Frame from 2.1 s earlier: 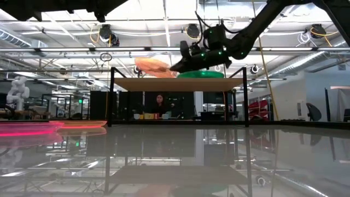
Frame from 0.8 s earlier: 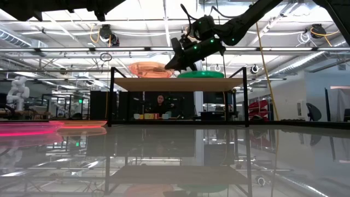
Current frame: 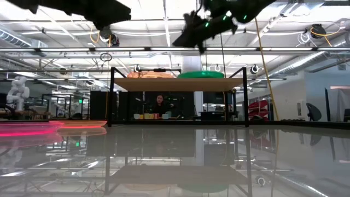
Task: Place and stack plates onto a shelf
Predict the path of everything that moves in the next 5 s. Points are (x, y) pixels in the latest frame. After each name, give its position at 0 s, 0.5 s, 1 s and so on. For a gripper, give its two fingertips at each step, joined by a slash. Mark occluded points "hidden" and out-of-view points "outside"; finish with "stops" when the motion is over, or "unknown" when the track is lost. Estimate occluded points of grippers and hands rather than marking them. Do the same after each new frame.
pink translucent plate: (24, 127) (24, 127) (24, 127) (24, 127) (25, 127) (31, 128) (78, 77) (130, 64) (146, 71) (150, 76) (150, 76)
robot's left gripper: (132, 17)/(131, 11) (127, 43)/(124, 41) (70, 84)/(59, 87) (24, 111)/(7, 112) (7, 135)/outside (3, 132)/(1, 133) (43, 75)/(43, 75) (126, 53)/(126, 53) (148, 69)/(148, 70) (146, 66)/(145, 68) (124, 1)/outside
robot's right gripper: (176, 44)/(177, 45) (200, 21)/(201, 22) (228, 45)/(228, 46) (226, 36)/(226, 37) (226, 38)/(226, 39) (229, 39)/(228, 41) (227, 35)/(227, 36) (225, 26)/(225, 27) (225, 27)/(225, 28) (225, 26)/(225, 27) (227, 15)/(227, 17)

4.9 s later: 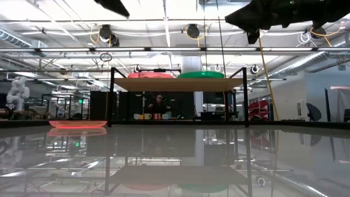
pink translucent plate: hidden hidden hidden hidden hidden hidden hidden (195, 29) (182, 44) (165, 63) (153, 74)
robot's left gripper: (129, 19)/(129, 19) outside (119, 0)/outside (119, 4)/outside (119, 8)/(117, 2) (119, 10)/(117, 5) (119, 10)/(117, 5) (119, 9)/(117, 4) (119, 7)/(117, 2) (119, 8)/(117, 3) (120, 15)/(118, 11)
robot's right gripper: (228, 17)/(228, 19) (232, 29)/(231, 30) (321, 99)/(318, 101) outside outside outside outside (216, 25)/(216, 25) (199, 28)/(199, 28) (172, 58)/(172, 58) (169, 46)/(172, 49)

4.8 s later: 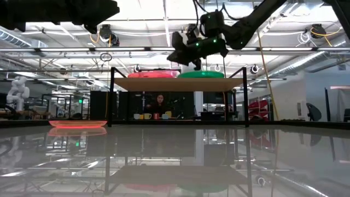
orange translucent plate: (78, 124) (78, 124) (78, 124) (78, 124) (76, 120) (82, 93) (124, 55) (140, 64) (149, 70) stops
robot's left gripper: (119, 9)/(117, 4) (109, 64)/(110, 65) (97, 99)/(98, 102) (88, 125)/(89, 128) (87, 128)/(87, 128) (91, 87)/(91, 87) (135, 49)/(135, 49) (149, 63)/(148, 64) (149, 48)/(149, 51) (149, 46)/(146, 46) (146, 67)/(146, 67)
robot's right gripper: (171, 58)/(172, 59) (178, 4)/(179, 10) outside (216, 3)/(217, 8) (216, 6)/(217, 11) (216, 6)/(217, 11) (216, 6)/(217, 11) (217, 11)/(217, 16) (218, 12)/(218, 17) (221, 10)/(222, 15) (222, 12)/(222, 17)

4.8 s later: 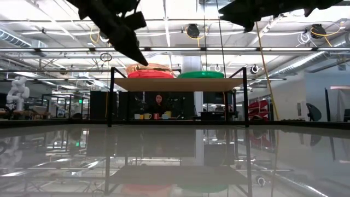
robot's left gripper: (147, 65)/(146, 65) (144, 49)/(144, 48) outside (91, 2)/(91, 2) (79, 15)/(79, 15) (80, 30)/(80, 30) stops
robot's right gripper: (222, 11)/(222, 16) (224, 7)/(224, 12) (258, 3)/(258, 4) (268, 21)/(268, 21) (267, 42)/(267, 42) stops

